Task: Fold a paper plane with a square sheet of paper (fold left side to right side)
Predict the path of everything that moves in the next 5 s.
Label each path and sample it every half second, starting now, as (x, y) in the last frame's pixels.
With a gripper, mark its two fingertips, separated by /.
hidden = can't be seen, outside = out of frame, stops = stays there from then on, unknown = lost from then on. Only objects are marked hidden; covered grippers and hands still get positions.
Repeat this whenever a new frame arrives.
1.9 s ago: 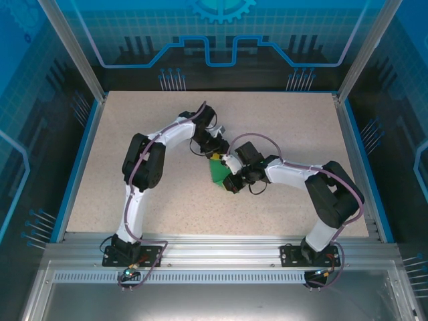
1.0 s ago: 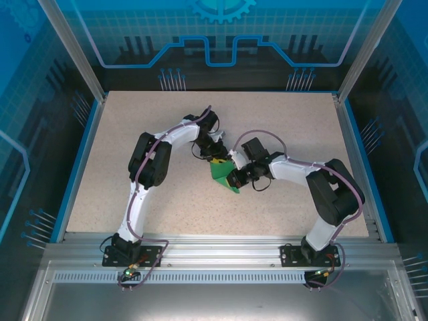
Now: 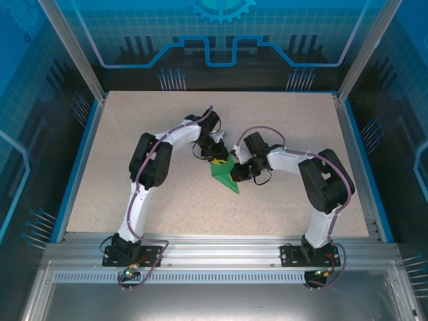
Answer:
robot's left gripper: (221, 164)/(226, 163) (221, 164)/(226, 163) (221, 164)/(226, 163) (222, 163)/(227, 163) (219, 153)/(225, 152) (226, 172)/(230, 170) (226, 177)/(230, 175) (222, 182)/(226, 180) stops
robot's right gripper: (232, 178)/(232, 178) (233, 178)/(233, 178) (234, 179)/(234, 179) (234, 180)/(234, 180) (234, 180)/(234, 180) (234, 180)/(234, 180) (234, 180)/(234, 180) (234, 180)/(234, 180) (235, 179)/(238, 178) (229, 185)/(231, 185) (231, 189)/(232, 189)

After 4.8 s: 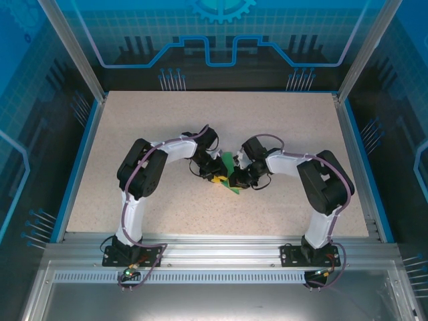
robot's left gripper: (222, 182)/(226, 181) (222, 182)/(225, 181) (222, 182)/(225, 181) (221, 182)/(225, 180) (221, 180)/(226, 178) (228, 185)/(230, 184) (228, 187)/(229, 186) (228, 188)/(229, 187) (226, 187)/(228, 186) (216, 179)/(218, 178) (205, 170)/(210, 168)
robot's right gripper: (230, 187)/(231, 187) (234, 192)/(235, 192) (243, 198)/(244, 198) (233, 190)/(234, 190) stops

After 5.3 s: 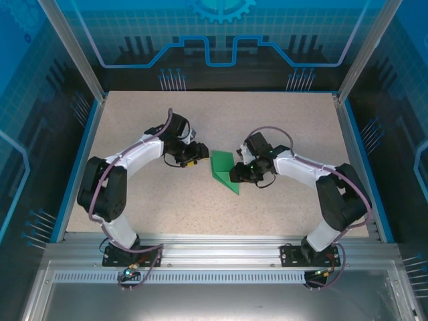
robot's left gripper: (196, 163)/(207, 158) (212, 177)/(223, 172) (220, 171)/(225, 168) (219, 169)/(225, 167) (217, 167)/(221, 165) (221, 167)/(223, 166) (221, 167)/(222, 166) (222, 166)/(222, 166) (221, 167)/(222, 167) (215, 168)/(222, 164) (200, 160)/(211, 153)
robot's right gripper: (232, 180)/(239, 181) (234, 179)/(243, 179) (232, 188)/(241, 182) (226, 189)/(234, 181) (226, 187)/(232, 181) (227, 187)/(233, 180) (229, 187)/(238, 178) (229, 189)/(237, 180) (231, 185)/(235, 182) stops

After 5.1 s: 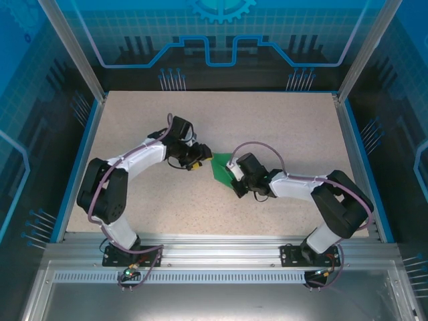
robot's left gripper: (201, 165)/(211, 159) (218, 174)/(225, 171) (221, 175)/(228, 172) (221, 175)/(228, 172) (221, 175)/(228, 172) (221, 175)/(228, 172) (221, 175)/(228, 172) (221, 175)/(228, 172) (221, 175)/(228, 172) (226, 166)/(232, 162) (230, 161)/(235, 159)
robot's right gripper: (234, 183)/(234, 183) (235, 181)/(235, 181) (235, 182)/(237, 181) (233, 169)/(238, 168) (231, 168)/(235, 168) (233, 170)/(234, 170) stops

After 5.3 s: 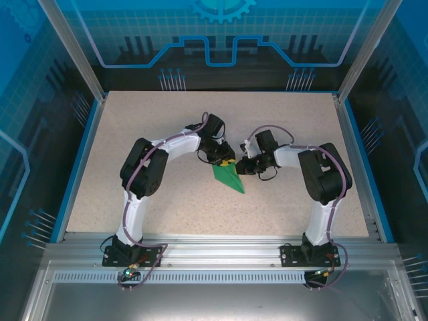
robot's left gripper: (229, 164)/(233, 162) (227, 170)/(230, 168) (227, 169)/(230, 168) (227, 169)/(230, 168) (227, 169)/(230, 168) (227, 170)/(230, 168) (228, 171)/(231, 169) (228, 171)/(231, 169) (228, 171)/(231, 169) (226, 170)/(230, 169) (219, 165)/(223, 163)
robot's right gripper: (235, 172)/(236, 172) (234, 172)/(236, 172) (234, 169)/(238, 169) (232, 182)/(236, 182) (234, 186)/(238, 186) (236, 191)/(240, 191) (239, 195)/(243, 196) (245, 198)/(249, 199) (235, 184)/(237, 184) (238, 187)/(239, 187) (238, 187)/(239, 187)

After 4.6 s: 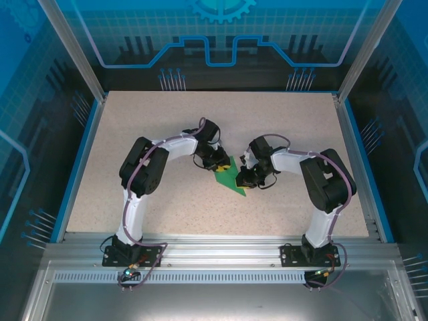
robot's left gripper: (224, 169)/(228, 167) (217, 163)/(220, 160) (204, 154)/(208, 152) (230, 177)/(233, 175) (232, 179)/(234, 178) (233, 180)/(235, 179) (226, 174)/(228, 174) (209, 156)/(212, 155) (204, 159)/(214, 153) (224, 173)/(233, 168) (232, 165)/(234, 165)
robot's right gripper: (238, 187)/(239, 187) (238, 187)/(239, 187) (238, 187)/(239, 187) (238, 187)/(239, 187) (238, 187)/(239, 187) (239, 187)/(239, 188) (239, 188)/(239, 188) (239, 188)/(239, 188) (242, 173)/(249, 174) (251, 178)/(260, 180) (256, 175)/(264, 179)

